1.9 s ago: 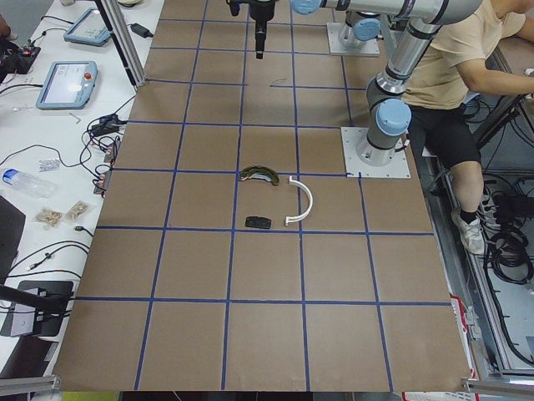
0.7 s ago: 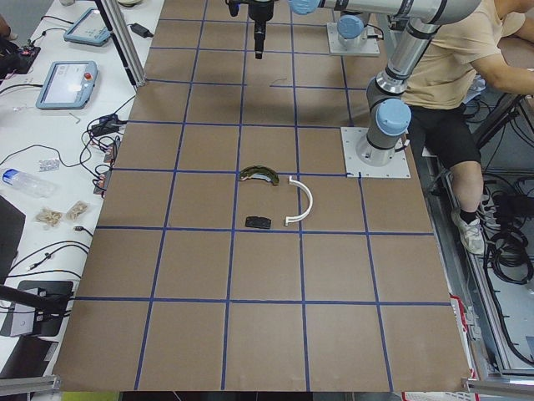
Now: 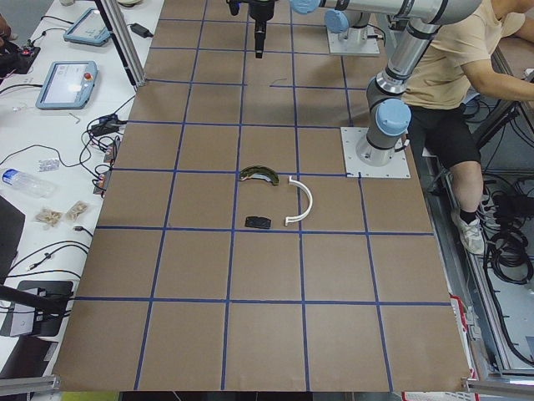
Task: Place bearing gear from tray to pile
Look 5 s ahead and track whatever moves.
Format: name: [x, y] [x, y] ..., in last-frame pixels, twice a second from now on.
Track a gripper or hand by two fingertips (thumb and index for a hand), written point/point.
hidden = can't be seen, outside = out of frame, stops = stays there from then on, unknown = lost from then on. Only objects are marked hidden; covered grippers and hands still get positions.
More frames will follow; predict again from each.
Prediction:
robot's right gripper: outside outside outside outside outside outside outside outside outside [236, 9]/[235, 7] [244, 45]/[243, 43]

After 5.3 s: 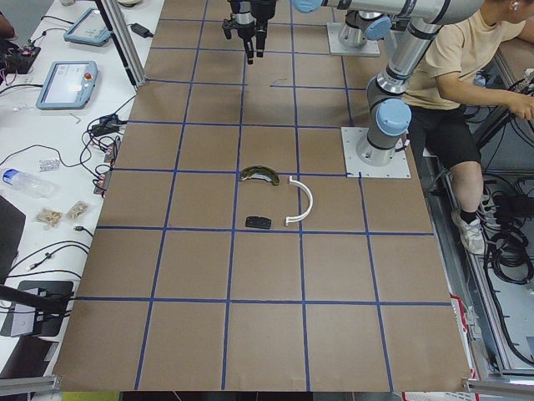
small black bearing gear: [250, 63] [253, 72] [255, 82] [257, 89] [257, 89] [257, 89] [257, 89] [256, 89] [253, 86] [250, 84] [245, 93]
hand on the left: [532, 103]/[532, 114] [520, 101]/[518, 111] [507, 98]/[504, 108] [495, 98]/[492, 107] [486, 103]/[484, 112] [468, 106]/[465, 115] [443, 109]/[438, 118] [433, 110]/[427, 119] [443, 110]/[437, 119] [453, 109]/[446, 118] [465, 108]/[458, 121]
hand on the right: outside outside outside outside outside outside outside [444, 117]/[439, 126] [451, 118]/[450, 128] [458, 119]/[460, 130] [457, 114]/[456, 123]
robot's left gripper: [260, 58]/[261, 41] [260, 58]/[261, 41] [259, 59]/[261, 42] [252, 56]/[254, 39] [254, 69]/[256, 54] [255, 87]/[256, 73] [258, 92]/[259, 79] [257, 94]/[258, 82] [258, 90]/[258, 87] [251, 87]/[251, 83] [246, 83]/[246, 79]
robot's right gripper: [253, 66]/[252, 63] [260, 84]/[259, 81] [258, 83]/[255, 74] [247, 42]/[245, 32] outside outside outside outside stops

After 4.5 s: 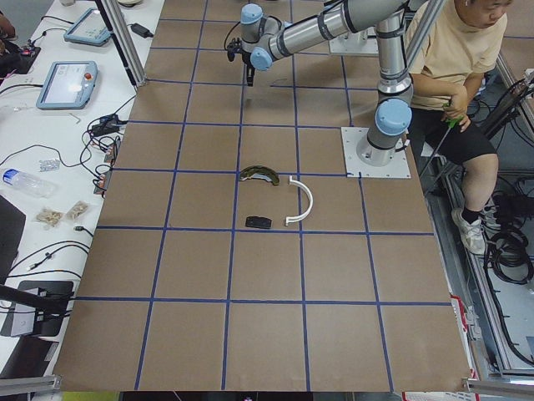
small black bearing gear: [250, 84] [245, 93] [243, 111] [247, 145] [251, 178] [253, 193] stops
small black bearing gear: hidden hidden hidden hidden [247, 79] [247, 79] [248, 79] [252, 86] [258, 94] stops
hand on the left: [453, 109]/[446, 118] [466, 108]/[459, 121] [472, 104]/[465, 120] [466, 97]/[461, 111] [460, 89]/[456, 101] [455, 85]/[453, 97] [452, 83]/[449, 95] [454, 82]/[452, 94] [459, 82]/[458, 93] [461, 84]/[459, 95] [462, 86]/[460, 98]
hand on the right: [458, 119]/[461, 130] [457, 113]/[456, 123] [456, 107]/[453, 116] [456, 102]/[452, 111] [456, 96]/[451, 106] [454, 94]/[449, 103] [451, 93]/[446, 102] [450, 94]/[445, 103] [451, 95]/[446, 105] [453, 97]/[448, 106] [455, 98]/[449, 108]
robot's left gripper: [251, 87]/[251, 83] [246, 83]/[246, 79] [240, 115]/[240, 111] [245, 163]/[246, 159] [252, 188]/[253, 184] [254, 195]/[256, 183] [246, 183]/[250, 164] [241, 140]/[244, 124] [251, 103]/[251, 89] [257, 99]/[255, 85] [257, 100]/[257, 89]
robot's right gripper: outside outside outside [234, 11]/[235, 9] [243, 61]/[244, 58] [254, 92]/[255, 89] [252, 91]/[255, 84] [241, 37]/[242, 27] outside outside outside

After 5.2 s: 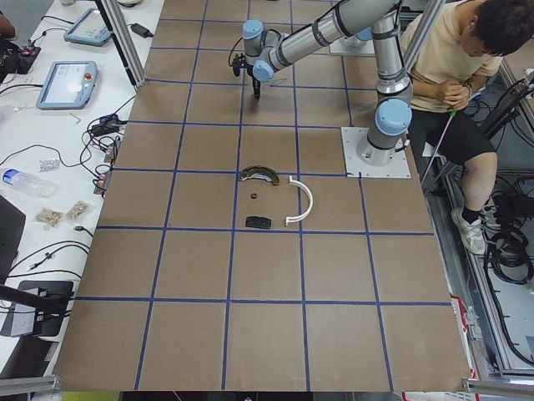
small black bearing gear: [258, 94] [252, 99] [251, 119] [252, 147] [252, 175] [253, 187] stops
robot's left gripper: [258, 99]/[257, 93] [254, 100]/[254, 97] [249, 120]/[249, 116] [255, 164]/[256, 159] [254, 187]/[256, 182] [254, 187]/[255, 182] [252, 189]/[253, 184] [250, 192]/[253, 182] [244, 189]/[250, 170] [240, 142]/[245, 123] [245, 70]/[245, 55]

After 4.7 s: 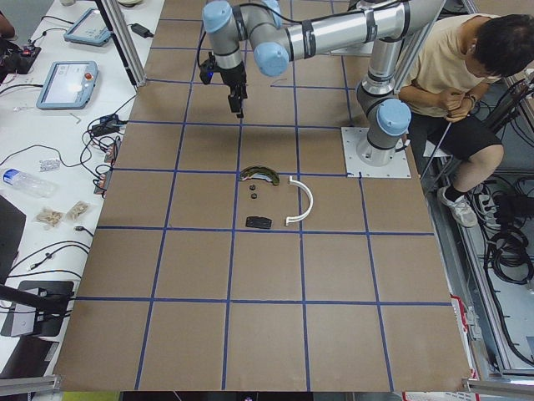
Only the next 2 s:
robot's left gripper: [241, 118]/[245, 100] [246, 60]/[247, 45] [260, 59]/[260, 43] [253, 60]/[254, 44] [257, 56]/[257, 40]

